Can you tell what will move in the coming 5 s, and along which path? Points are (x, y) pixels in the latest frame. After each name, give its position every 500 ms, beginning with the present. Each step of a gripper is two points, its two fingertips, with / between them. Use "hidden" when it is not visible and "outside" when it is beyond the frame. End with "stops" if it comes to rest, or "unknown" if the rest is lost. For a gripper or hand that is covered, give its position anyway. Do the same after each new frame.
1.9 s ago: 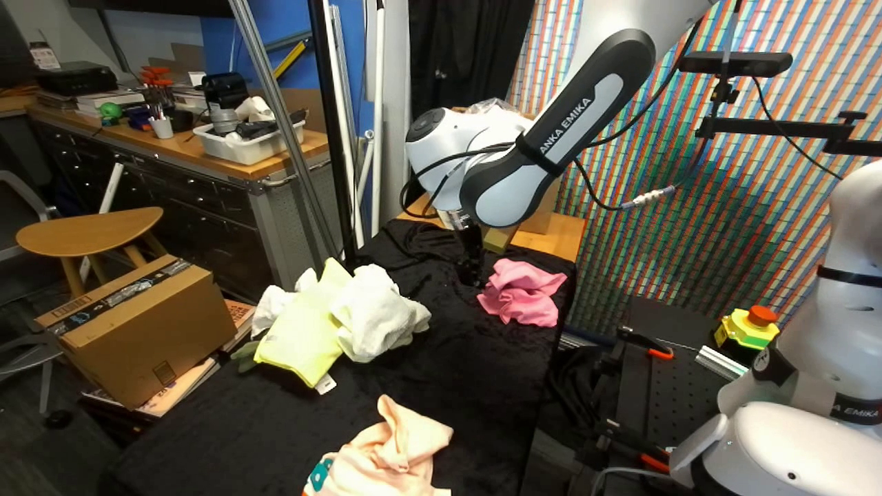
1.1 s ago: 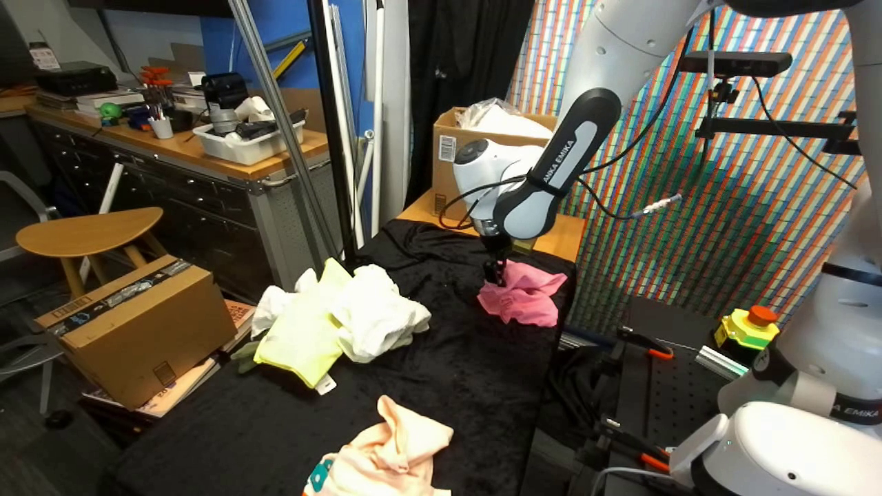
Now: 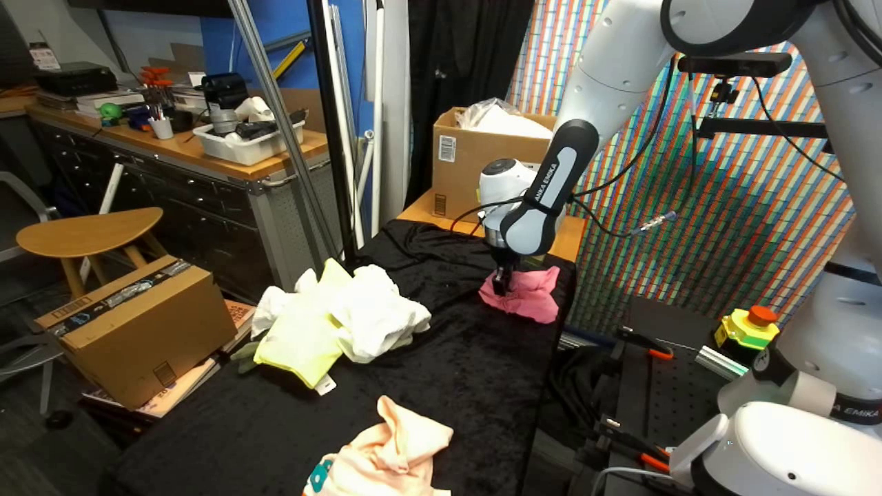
pink cloth: (522, 293) (512, 291) (469, 281) (416, 276) (391, 277) (381, 282) (376, 283) (376, 282) (375, 281) hidden hidden
gripper: (511, 283)/(507, 293) (504, 279)/(502, 282) (460, 259)/(458, 264) (404, 251)/(400, 254) (365, 252)/(359, 253) (366, 259)/(354, 263) (381, 253)/(349, 265) (384, 244)/(351, 263) (367, 257)/(333, 286) (355, 342)/(328, 388) (365, 388)/(350, 443)

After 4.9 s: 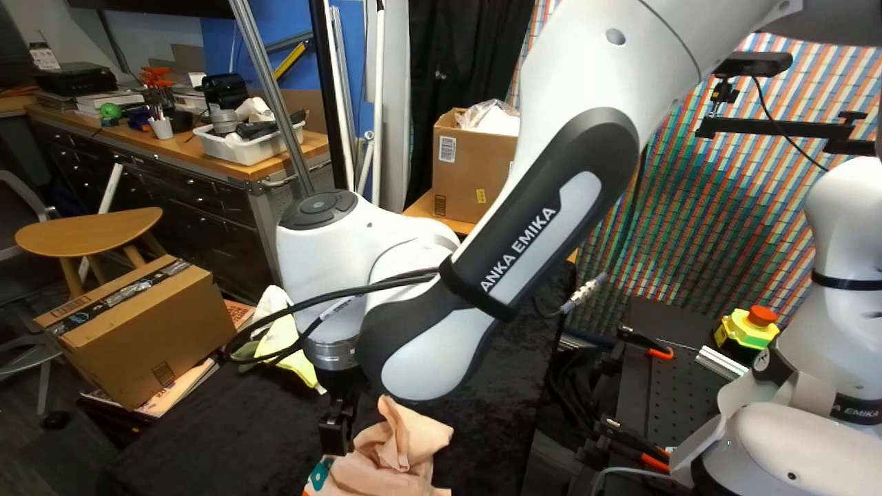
peach printed garment: (384, 462) (384, 462) (384, 462) (384, 462) (381, 464) (365, 463) (335, 443) (326, 389) (340, 344) (349, 344) (350, 347)
gripper: (362, 387)/(346, 443) (373, 392)/(361, 445) (376, 422)/(361, 474) (378, 426)/(362, 476) (372, 442)/(365, 463) (366, 447)/(364, 452) (332, 407)/(329, 411) (335, 351)/(330, 353) (346, 309)/(341, 310) (374, 291)/(356, 289) (392, 294)/(351, 290)

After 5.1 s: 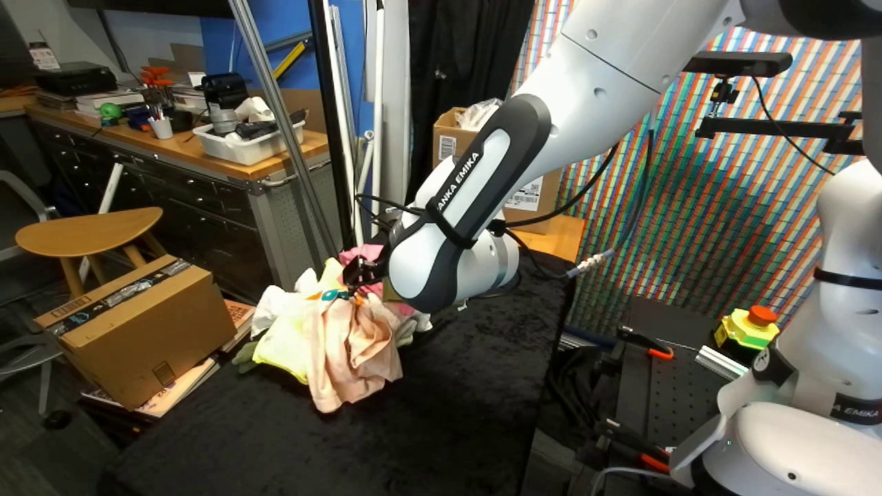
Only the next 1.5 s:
gripper: (392, 294)/(351, 291) (388, 308)/(344, 313) (441, 300)/(402, 320) (481, 258)/(442, 287)

